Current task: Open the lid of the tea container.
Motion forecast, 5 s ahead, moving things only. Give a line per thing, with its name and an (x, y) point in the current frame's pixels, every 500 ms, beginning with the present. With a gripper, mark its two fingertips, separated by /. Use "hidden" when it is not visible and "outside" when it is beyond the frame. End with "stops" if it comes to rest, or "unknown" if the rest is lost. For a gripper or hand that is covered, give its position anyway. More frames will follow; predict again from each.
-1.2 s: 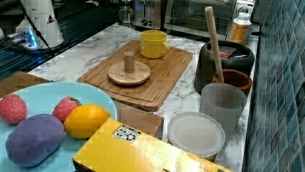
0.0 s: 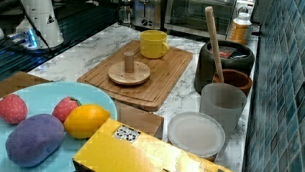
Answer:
round wooden lid with knob: (129, 71) (129, 71) (129, 71) (129, 71) (129, 71) (129, 71) (129, 71) (129, 71) (130, 71) (133, 68) (141, 55)
black robot gripper: outside outside outside (119, 42)/(147, 43) (117, 49)/(145, 49) (116, 57)/(144, 57) (116, 65)/(143, 65) (115, 70)/(142, 69) (120, 70)/(139, 70) (128, 67)/(138, 67) (136, 54)/(146, 54)

